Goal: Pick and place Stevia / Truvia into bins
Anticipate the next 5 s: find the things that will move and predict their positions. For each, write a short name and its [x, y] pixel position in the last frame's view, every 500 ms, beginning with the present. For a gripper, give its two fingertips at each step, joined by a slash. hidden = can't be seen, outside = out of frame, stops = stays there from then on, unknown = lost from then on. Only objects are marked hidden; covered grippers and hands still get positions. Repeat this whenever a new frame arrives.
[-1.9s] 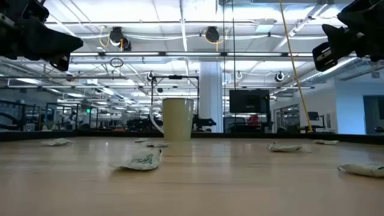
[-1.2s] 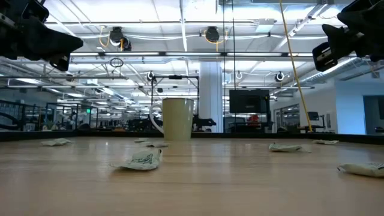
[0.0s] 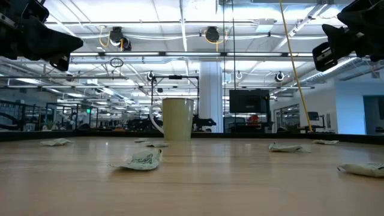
robot's left gripper: [81, 43]/[79, 41] [81, 43]/[79, 41] [81, 43]/[79, 41] [81, 43]/[79, 41] [82, 41]/[81, 39] [88, 43]/[87, 42] [90, 46]/[89, 44] [90, 46]/[89, 45] [94, 31]/[94, 29] [111, 38]/[112, 37] [119, 43]/[119, 42]
robot's right gripper: [340, 24]/[327, 33] [340, 24]/[327, 33] [340, 24]/[327, 33] [340, 24]/[327, 33] [340, 24]/[327, 33] [327, 28]/[317, 35] [293, 58]/[293, 62] [291, 28]/[291, 33] [295, 79]/[296, 79] [311, 119]/[315, 118] [320, 135]/[324, 134]

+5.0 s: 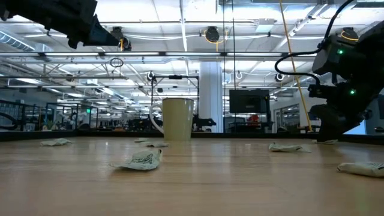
green sweetener packet: [325, 142] [318, 141] [300, 76] hidden hidden hidden hidden hidden hidden hidden hidden
robot's left gripper: [119, 43]/[119, 42] [119, 43]/[120, 42] [119, 43]/[120, 43] [118, 48]/[118, 47] [117, 52]/[117, 51] [117, 51]/[118, 50] [117, 51]/[118, 50] [117, 52]/[118, 51] [123, 87]/[124, 87] [133, 105]/[137, 105] [140, 137]/[144, 137]
robot's right gripper: [320, 135]/[324, 134] [312, 133]/[312, 133] [276, 67]/[276, 67] outside outside outside outside outside outside [285, 38]/[282, 41] [276, 57]/[276, 60]

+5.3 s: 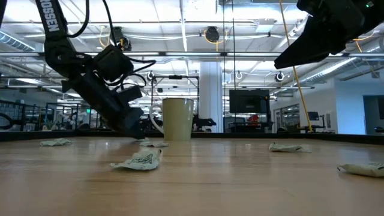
green sweetener packet: [142, 140] [158, 118] [198, 67] [233, 57] [250, 65] [256, 71] [262, 77] [300, 61] [338, 44] hidden hidden
robot's left gripper: [136, 141]/[140, 143] [162, 115]/[162, 115] [204, 59]/[205, 59] [230, 58]/[230, 58] [258, 58]/[260, 56] [254, 63]/[256, 63] [249, 63]/[256, 62] [191, 16]/[196, 15] [116, 34]/[115, 30] [96, 79]/[97, 80] [105, 76]/[108, 75]
robot's right gripper: [277, 58]/[277, 61] [272, 59]/[273, 64] [257, 62]/[258, 72] [250, 53]/[250, 64] [250, 59]/[251, 69] [252, 69]/[252, 69] [254, 78]/[254, 78] [268, 63]/[268, 63] [361, 62]/[361, 62] outside outside

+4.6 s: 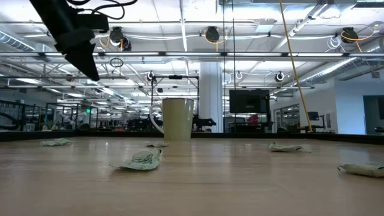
green sweetener packet: [288, 148] [288, 148] [288, 148] [288, 148] [289, 148] [291, 148] [280, 117] hidden hidden hidden hidden
robot's left gripper: [95, 80]/[98, 80] [106, 75]/[109, 74] [116, 70]/[119, 66] stops
robot's right gripper: outside outside [360, 30]/[352, 39] [282, 111]/[279, 111] [296, 140]/[292, 139] [301, 149]/[297, 148] [280, 117]/[280, 117] outside outside outside outside

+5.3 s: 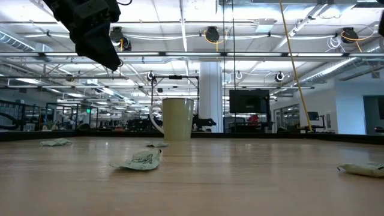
green sweetener packet: [157, 145] [157, 145] [157, 145] [157, 145] [157, 145] [157, 145] [156, 145] [155, 144] [175, 133] [244, 84] [327, 86]
robot's left gripper: [116, 69]/[119, 65] [113, 73]/[115, 69] [87, 96]/[91, 96] [104, 104]/[106, 104] [105, 104]/[107, 104] [105, 104]/[107, 104] [105, 103]/[107, 104] [105, 103]/[107, 104] [106, 103]/[107, 104] [108, 103]/[109, 103] [109, 102]/[110, 103]
robot's right gripper: outside [324, 43]/[320, 45] [262, 54]/[259, 55] [238, 71]/[238, 73] [185, 92]/[187, 93] [158, 124]/[159, 122] [160, 137]/[161, 135] [164, 153]/[165, 150] [176, 129]/[176, 129] [255, 67]/[255, 68] [355, 85]/[355, 85]

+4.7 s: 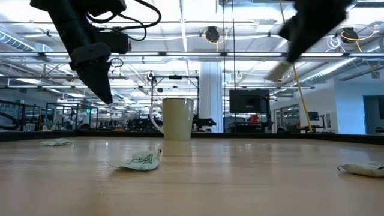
green sweetener packet: [278, 71] [370, 99] hidden hidden hidden hidden hidden hidden hidden hidden hidden
robot's left gripper: [108, 103]/[110, 103] [115, 100]/[117, 100] [117, 99]/[118, 99] [117, 99]/[119, 99] [110, 102]/[112, 101] [60, 114]/[65, 117] [43, 136]/[49, 141] [50, 136]/[57, 139] [67, 136]/[72, 137] [68, 137]/[72, 139] [65, 148]/[67, 149]
robot's right gripper: [292, 59]/[292, 59] outside outside outside outside [349, 46]/[340, 51] [346, 47]/[338, 51] [335, 50]/[328, 54] [309, 59]/[305, 61] [305, 61]/[301, 63] [303, 58]/[299, 60]

